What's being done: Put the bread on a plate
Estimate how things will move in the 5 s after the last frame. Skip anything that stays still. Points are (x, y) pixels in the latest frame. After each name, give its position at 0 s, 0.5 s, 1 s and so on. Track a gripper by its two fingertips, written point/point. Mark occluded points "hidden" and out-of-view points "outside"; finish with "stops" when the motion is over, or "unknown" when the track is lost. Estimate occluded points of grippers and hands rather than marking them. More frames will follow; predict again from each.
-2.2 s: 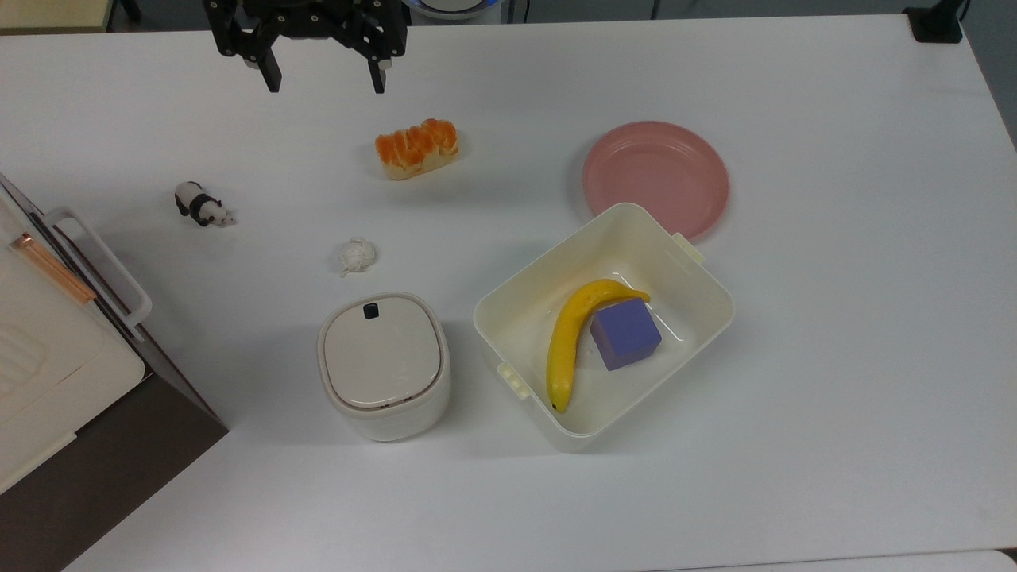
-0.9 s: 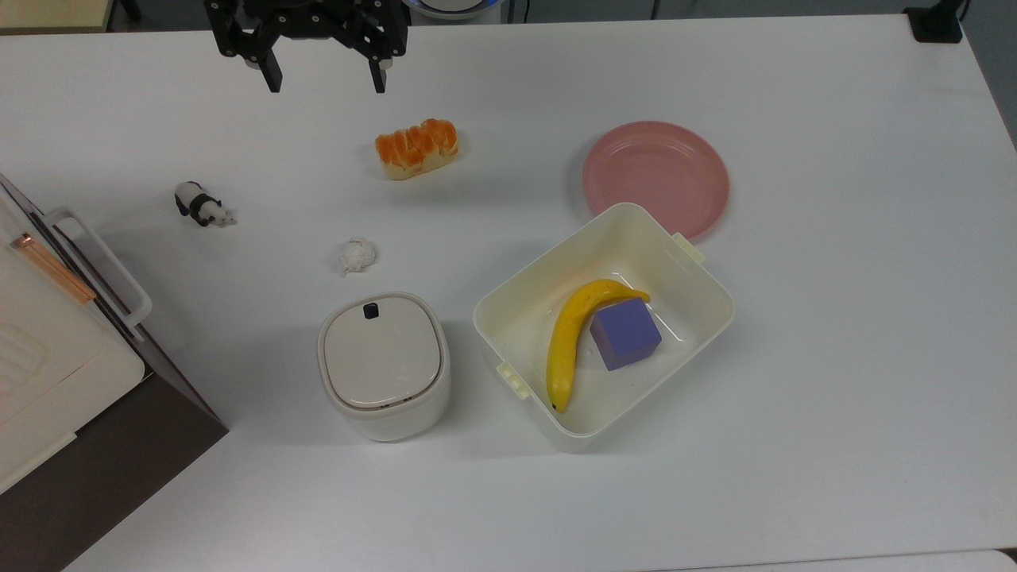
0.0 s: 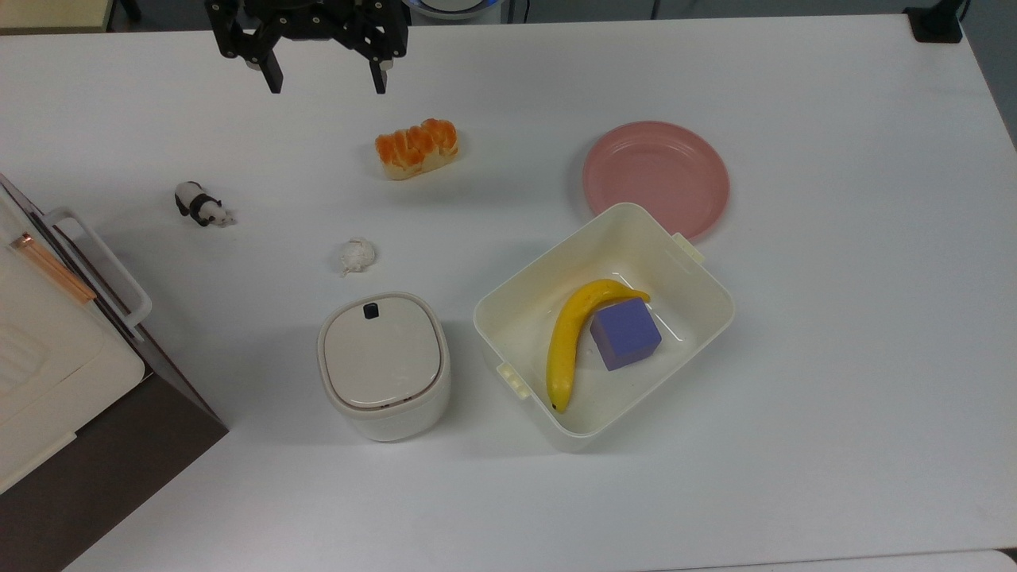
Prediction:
gripper: (283, 88)/(379, 89) (283, 89)/(379, 90) (283, 89)/(379, 90) (283, 89)/(379, 90) (302, 94)/(394, 94) (380, 108)/(461, 103) (410, 122)/(473, 112) (399, 121)/(454, 109) (401, 121)/(451, 108) (396, 135)/(442, 119) (410, 133)/(426, 127)

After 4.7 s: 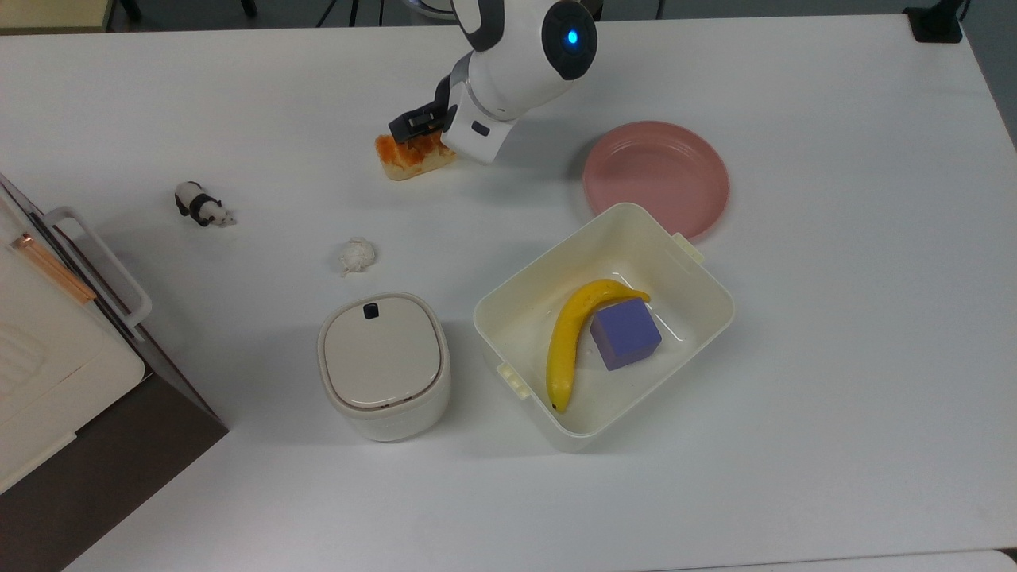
orange-topped bread roll: (418, 149) (418, 149) (447, 142) (507, 120) (585, 131) (618, 169) (636, 178) (646, 185) stops
gripper: (398, 135)/(440, 121) (415, 132)/(421, 129) (424, 137)/(429, 135) (503, 96)/(508, 94) (599, 84)/(604, 82) (618, 154)/(623, 153) (637, 160)/(642, 159) (637, 156)/(661, 149) (597, 132)/(645, 115) (458, 128)/(519, 106) (328, 90)/(409, 72)

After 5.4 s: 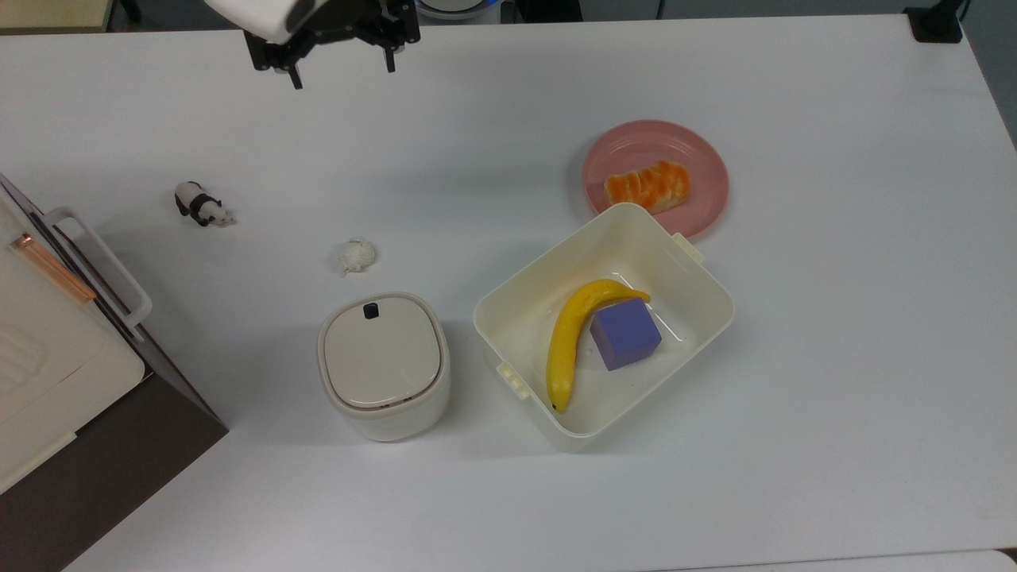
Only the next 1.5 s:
gripper: (301, 82)/(386, 67) (270, 87)/(362, 93) (283, 106)/(377, 117) (310, 91)/(406, 99)

